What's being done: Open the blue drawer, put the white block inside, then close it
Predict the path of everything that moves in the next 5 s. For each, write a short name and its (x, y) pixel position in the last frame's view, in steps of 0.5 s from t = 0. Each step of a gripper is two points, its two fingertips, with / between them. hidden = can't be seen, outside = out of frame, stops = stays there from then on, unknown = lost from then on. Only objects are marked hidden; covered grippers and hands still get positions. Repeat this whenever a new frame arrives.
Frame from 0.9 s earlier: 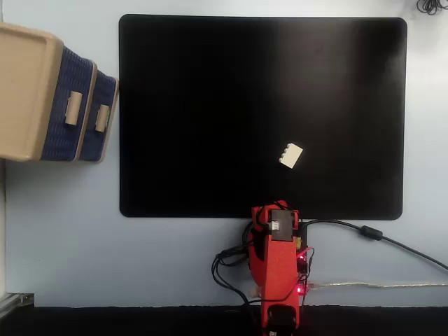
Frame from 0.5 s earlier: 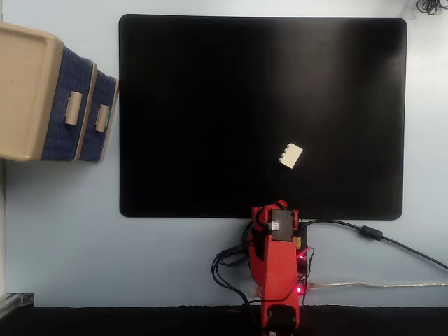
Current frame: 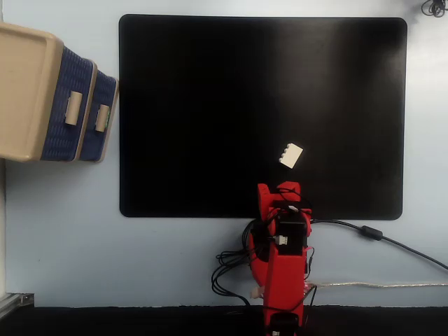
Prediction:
lower blue drawer: (77, 112) (77, 112) (77, 112) (80, 113) (96, 116) (107, 119) (114, 120) stops
white block: (291, 155) (291, 155) (291, 155) (291, 155) (291, 155) (291, 155) (291, 155) (292, 155) (292, 155) (293, 155) (209, 110)
red gripper: (262, 186)/(284, 184) (147, 143)/(154, 145) (105, 117)/(120, 117) (99, 117)/(112, 117) (129, 123)/(139, 124) (192, 140)/(215, 143) (250, 149)/(278, 152) (280, 147)/(303, 150) (281, 149)/(303, 154) (283, 150)/(303, 157) (194, 104)/(214, 118)

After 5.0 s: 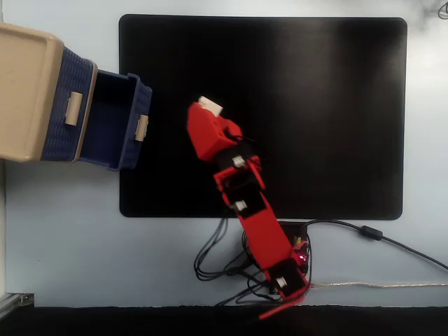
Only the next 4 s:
lower blue drawer: (114, 120) (114, 120) (114, 120) (114, 120) (90, 115) (79, 112) stops
white block: (209, 110) (100, 102) (104, 110) (87, 109) hidden hidden hidden hidden hidden
red gripper: (194, 104)/(214, 118) (83, 96)/(106, 108) (92, 107)/(110, 116) (138, 121)/(154, 125) (108, 120)/(125, 123) (102, 124)/(122, 129) (238, 138)/(253, 140) (269, 172)/(282, 172) (266, 210)/(278, 209)

